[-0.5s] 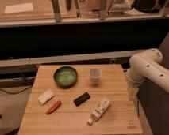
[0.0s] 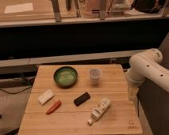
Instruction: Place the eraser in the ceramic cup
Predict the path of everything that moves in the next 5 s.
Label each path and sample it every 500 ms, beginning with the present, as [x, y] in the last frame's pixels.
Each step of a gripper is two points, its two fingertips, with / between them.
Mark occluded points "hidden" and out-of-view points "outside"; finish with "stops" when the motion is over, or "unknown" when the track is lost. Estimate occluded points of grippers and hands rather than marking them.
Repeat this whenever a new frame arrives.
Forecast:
robot's right gripper: [130, 98]/[124, 76] [130, 98]/[124, 76] [130, 98]/[124, 76] [130, 98]/[124, 77] [118, 97]/[111, 79] [114, 98]/[105, 81] [106, 100]/[96, 84] [102, 100]/[91, 85] [98, 100]/[86, 87] [95, 101]/[83, 89] [94, 101]/[81, 90]

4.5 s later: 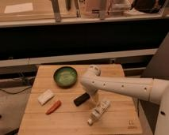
robot's right gripper: [95, 101]/[83, 89] [94, 101]/[81, 90] [94, 102]/[81, 91] [93, 102]/[81, 91] [92, 102]/[80, 92] [92, 103]/[80, 92] [90, 101]/[82, 94] [89, 100]/[83, 95] [86, 97]/[85, 96] stops

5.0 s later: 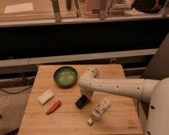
black rectangular eraser: [83, 101] [83, 100] [84, 98] [84, 97] [85, 96] [85, 94] [86, 93] [86, 92] [87, 90] [87, 89] [88, 88]
robot's right gripper: [86, 97]/[85, 96] [86, 96]/[85, 95] [86, 96]/[85, 95] [87, 95]/[86, 94] [88, 94]/[86, 93] [88, 93]/[87, 93] [87, 92]/[86, 91] [87, 90]/[86, 89] [88, 89]/[87, 88] [91, 87]/[89, 86] [92, 84]/[91, 83]

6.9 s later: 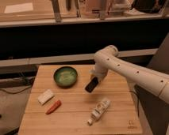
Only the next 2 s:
black rectangular eraser: [92, 85] [92, 82] [91, 80] [93, 82] [95, 82]

